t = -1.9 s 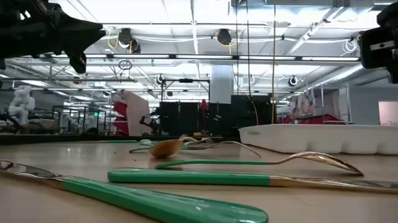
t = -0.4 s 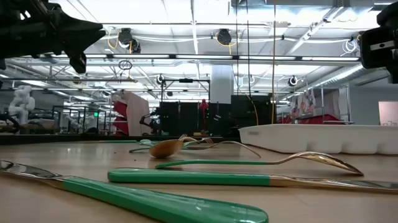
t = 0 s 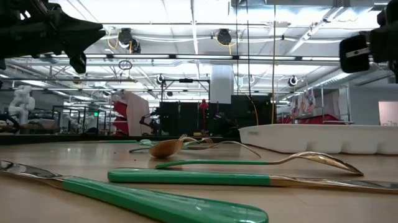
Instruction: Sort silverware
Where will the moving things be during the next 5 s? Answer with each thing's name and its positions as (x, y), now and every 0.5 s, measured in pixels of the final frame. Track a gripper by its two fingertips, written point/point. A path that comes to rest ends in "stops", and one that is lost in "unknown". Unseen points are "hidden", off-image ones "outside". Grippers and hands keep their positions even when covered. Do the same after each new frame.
robot's left gripper: (105, 33)/(102, 27) (105, 33)/(102, 27) (105, 33)/(102, 27) (104, 22)/(101, 16) (100, 11)/(97, 5) (99, 17)/(98, 11) outside (129, 13)/(130, 7) (131, 20)/(132, 14) stops
robot's right gripper: outside/(397, 22) (333, 42)/(319, 55) (332, 10)/(318, 25) (314, 17)/(306, 30) (312, 19)/(305, 33) outside/(314, 12) (316, 1)/(313, 14) (336, 45)/(329, 55) outside outside outside

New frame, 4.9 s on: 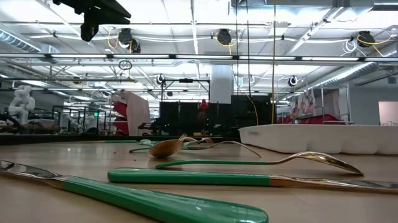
green-handled gold fork: hidden hidden hidden hidden (352, 93) (336, 85) (316, 111) (312, 124) (317, 132) hidden hidden
robot's right gripper: outside outside outside outside (343, 89)/(343, 89) (328, 86)/(328, 86) (311, 112)/(311, 112) (310, 127)/(310, 127) (314, 138)/(314, 138) (312, 139)/(318, 139) (296, 103)/(302, 104)

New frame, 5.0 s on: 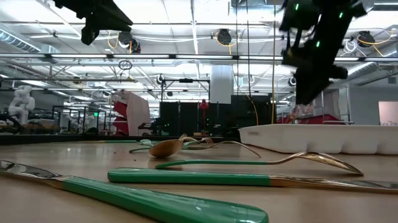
green-handled knife: (179, 146) (179, 146) (179, 146) (179, 146) (179, 146) (179, 146) (179, 146) (179, 146) (179, 146) (181, 139) (191, 107)
green-handled gold fork: (196, 148) (196, 148) (196, 148) (196, 148) (196, 148) (196, 148) (196, 148) (196, 148) (198, 148) (204, 147) (203, 147)
robot's left gripper: (131, 29)/(133, 24) (128, 34)/(130, 30) (128, 34)/(130, 29) (128, 34)/(130, 29) (128, 34)/(130, 29) (128, 34)/(130, 29) (128, 34)/(130, 29) (128, 35)/(129, 30) (126, 38)/(127, 33) stops
robot's right gripper: (296, 103)/(302, 104) (365, 103)/(363, 106) outside outside (389, 121)/(383, 126) (210, 88)/(217, 96) (173, 118)/(181, 121) (168, 142)/(177, 142) (177, 154)/(183, 154) (183, 148)/(183, 148) (190, 104)/(191, 104)

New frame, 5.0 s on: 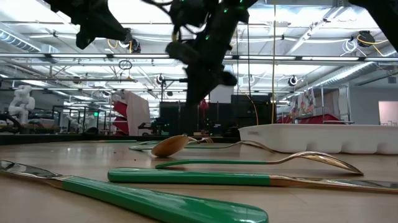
green-handled knife: (191, 107) (243, 83) (259, 85) (265, 95) (272, 104) (272, 111) (271, 118) hidden hidden hidden hidden
robot's left gripper: (126, 39)/(127, 34) (125, 39)/(127, 35) (125, 40)/(126, 35) (122, 44)/(123, 40) stops
robot's right gripper: (190, 104)/(191, 104) (242, 81)/(242, 81) (258, 86)/(258, 86) (268, 88)/(268, 88) (272, 110)/(272, 110) (272, 122)/(272, 122) (269, 126)/(269, 126) (269, 145)/(269, 145) (271, 145)/(266, 145) (270, 140)/(258, 139) (230, 94)/(222, 90)

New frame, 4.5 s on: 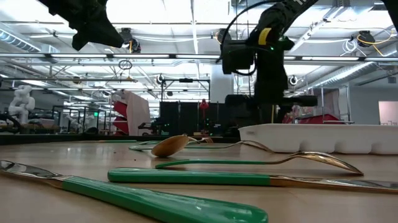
robot's left gripper: (122, 46)/(124, 42) (122, 46)/(124, 43) (121, 48)/(124, 44) (121, 48)/(123, 45) (120, 49)/(122, 46) (117, 52)/(120, 49) stops
robot's right gripper: (270, 140)/(258, 139) (230, 94)/(222, 90) (194, 77)/(195, 76) (185, 98)/(183, 97) (186, 115)/(183, 114) (200, 123)/(195, 122) (201, 123)/(196, 122) (205, 139)/(199, 138) (201, 139)/(198, 138) (199, 138)/(199, 138) (197, 117)/(197, 117)

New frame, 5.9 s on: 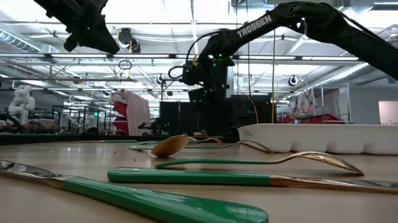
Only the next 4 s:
green-handled gold fork: (202, 141) (204, 142) (206, 142) (208, 142) (208, 142) (208, 142) (208, 141) (209, 139) (210, 136)
robot's right gripper: (216, 135)/(209, 134) (210, 135)/(204, 133) (214, 139)/(209, 137) (213, 125)/(214, 126) (215, 122)/(220, 123) (220, 125)/(226, 125) (219, 132)/(227, 131) (219, 138)/(224, 138) (224, 137)/(224, 137)

